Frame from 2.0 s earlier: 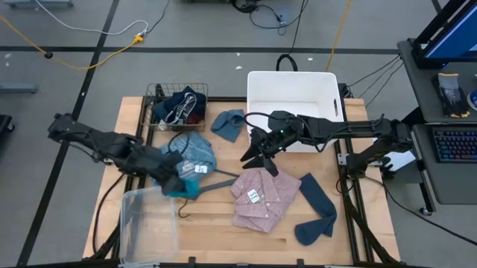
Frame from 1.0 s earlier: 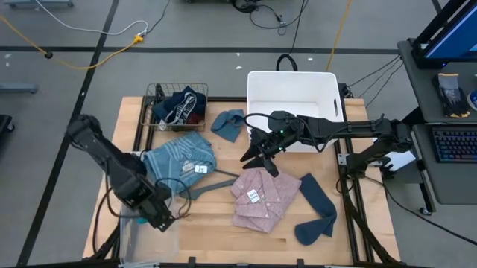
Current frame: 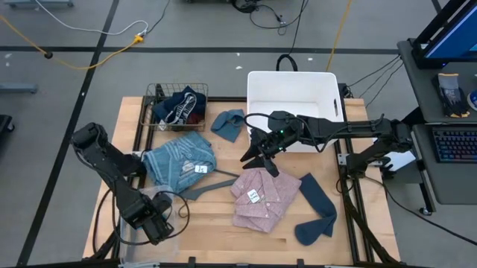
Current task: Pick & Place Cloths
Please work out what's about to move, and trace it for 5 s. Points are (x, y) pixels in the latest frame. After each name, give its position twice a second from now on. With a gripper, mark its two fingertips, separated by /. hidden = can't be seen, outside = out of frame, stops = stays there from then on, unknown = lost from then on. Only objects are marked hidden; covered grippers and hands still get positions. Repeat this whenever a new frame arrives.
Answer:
navy socks: (317, 211) (317, 211) (317, 211) (317, 211) (317, 211) (317, 211) (317, 211) (317, 211) (316, 211) (312, 213) (303, 217)
robot's left gripper: (151, 219)/(154, 222) (144, 217)/(154, 228) (155, 204)/(163, 211) (187, 177)/(188, 178) (215, 169)/(215, 169) (218, 164)/(218, 164) (218, 161)/(218, 163) (219, 165)/(219, 168) (219, 160)/(219, 171) stops
robot's right gripper: (243, 168)/(241, 162) (243, 168)/(241, 162) (246, 180)/(244, 174) (278, 192)/(277, 185) (319, 193)/(322, 187) (321, 194)/(325, 188) (322, 204)/(332, 194) (325, 206)/(338, 199) (321, 208)/(335, 204) (322, 213)/(333, 211) (324, 216)/(325, 216)

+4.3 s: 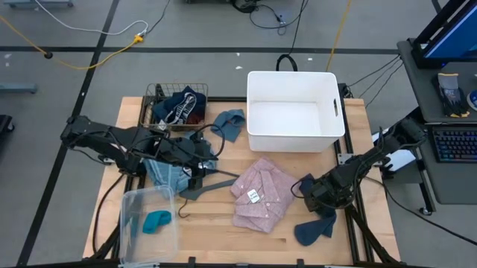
navy socks: (316, 211) (307, 215) (297, 219) (286, 215) (275, 187) (273, 171) (261, 162) (256, 165) (255, 166) (238, 170) (218, 173)
robot's left gripper: (218, 160)/(219, 171) (218, 160)/(219, 171) (218, 160)/(219, 171) (219, 159)/(219, 171) (226, 157)/(227, 169) (237, 144)/(239, 156) (243, 142)/(245, 155) (251, 142)/(254, 162) (259, 147)/(262, 166) (263, 160)/(263, 165) (246, 170)/(246, 170)
robot's right gripper: (321, 213)/(334, 210) (325, 213)/(328, 212) (324, 225)/(324, 225) (291, 209)/(291, 209) (293, 183)/(293, 183) (276, 164)/(275, 164) (266, 154)/(266, 154) (261, 154)/(261, 154) (258, 160)/(258, 160) (259, 162)/(258, 161) (259, 169)/(256, 168)

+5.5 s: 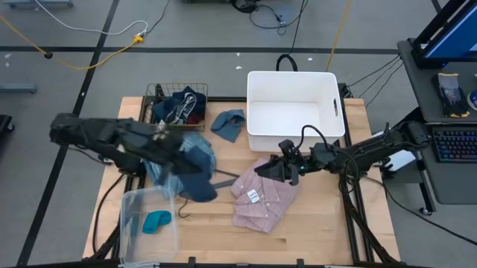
navy socks: (197, 176) (151, 193) (147, 200) (149, 204) (151, 211) (153, 219) (154, 223) stops
robot's left gripper: (202, 171)/(202, 171) (161, 193)/(161, 193) (159, 202)/(159, 202) (155, 202)/(155, 202) (159, 209)/(159, 209) (154, 212)/(155, 213) (152, 216)/(156, 221) (155, 213)/(159, 217) (189, 165)/(190, 170) (220, 137)/(222, 143) (224, 111)/(229, 123)
robot's right gripper: (258, 174)/(255, 171) (258, 173)/(254, 170) (257, 173)/(254, 170) (257, 173)/(254, 170) (257, 173)/(254, 170) (257, 173)/(254, 170) (257, 173)/(254, 170) (258, 175)/(255, 171) (271, 185)/(265, 178) (289, 189)/(283, 181) (297, 195)/(289, 186)

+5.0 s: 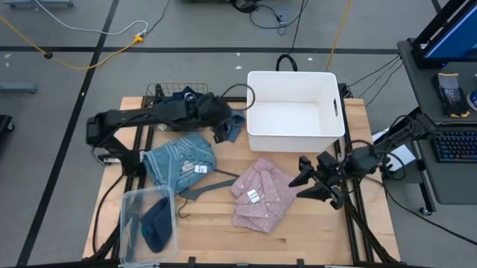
slate blue socks: (228, 124) (228, 124) (228, 124) (228, 125) (228, 123) (226, 119) (225, 115) (214, 117) (201, 135) (188, 167) (174, 206)
robot's left gripper: (224, 111)/(229, 123) (225, 109)/(231, 121) (228, 112)/(232, 123) (225, 113)/(229, 124) (223, 116)/(227, 126) (225, 122)/(225, 123) (224, 107)/(225, 108) (205, 94)/(205, 94) (179, 125)/(179, 125) (171, 153)/(171, 153) (162, 203)/(162, 203)
robot's right gripper: (297, 195)/(289, 186) (300, 186)/(293, 177) (298, 182)/(292, 173) (298, 182)/(292, 173) (298, 182)/(292, 174) (298, 182)/(292, 174) (298, 182)/(292, 174) stops

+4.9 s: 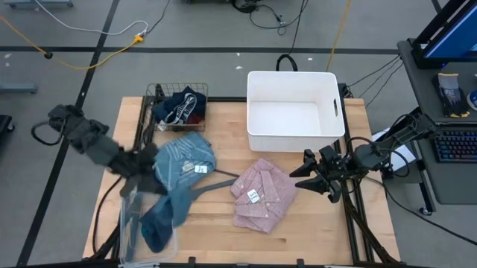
slate blue socks: (176, 205) (166, 212) (157, 219) stops
robot's left gripper: (169, 194)/(169, 194) (147, 210)/(147, 210) (144, 212)/(144, 212) (148, 212)/(148, 213) (150, 219)/(155, 227) (173, 205)/(177, 213) (178, 188)/(181, 198) (174, 163)/(177, 173) stops
robot's right gripper: (295, 185)/(290, 176) (295, 185)/(290, 176) (295, 185)/(290, 176) (295, 184)/(290, 177) (293, 189)/(288, 181) (282, 200)/(278, 189) (283, 207)/(279, 197) (289, 213)/(281, 198) (286, 207)/(275, 192) (284, 204)/(274, 191) (287, 201)/(283, 194)

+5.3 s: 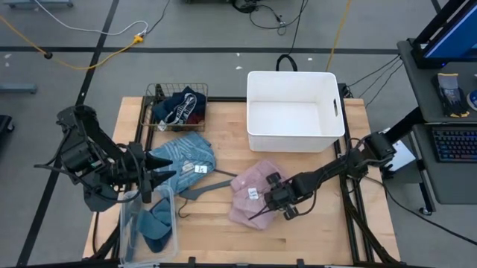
pink shirt: (259, 195) (265, 201) (268, 204) (272, 180) (266, 141) (276, 96) (280, 101) (284, 106) (285, 112) (291, 118) (291, 121)
robot's left gripper: (174, 163)/(177, 172) (174, 163)/(177, 173) (174, 163)/(177, 173) (174, 163)/(177, 173) (174, 160)/(177, 171) (182, 154)/(187, 165) (199, 147)/(203, 158) (208, 140)/(210, 150) (217, 145)/(219, 155) (218, 143)/(219, 152) (218, 141)/(220, 150)
robot's right gripper: (286, 199)/(285, 197) (283, 209)/(282, 207) (284, 210)/(282, 208) (297, 192)/(294, 191) (287, 147)/(284, 146) (290, 102)/(289, 100) (292, 96)/(292, 95) (304, 104)/(305, 102) (299, 112)/(299, 110) (300, 119)/(301, 115) (300, 119)/(303, 111)

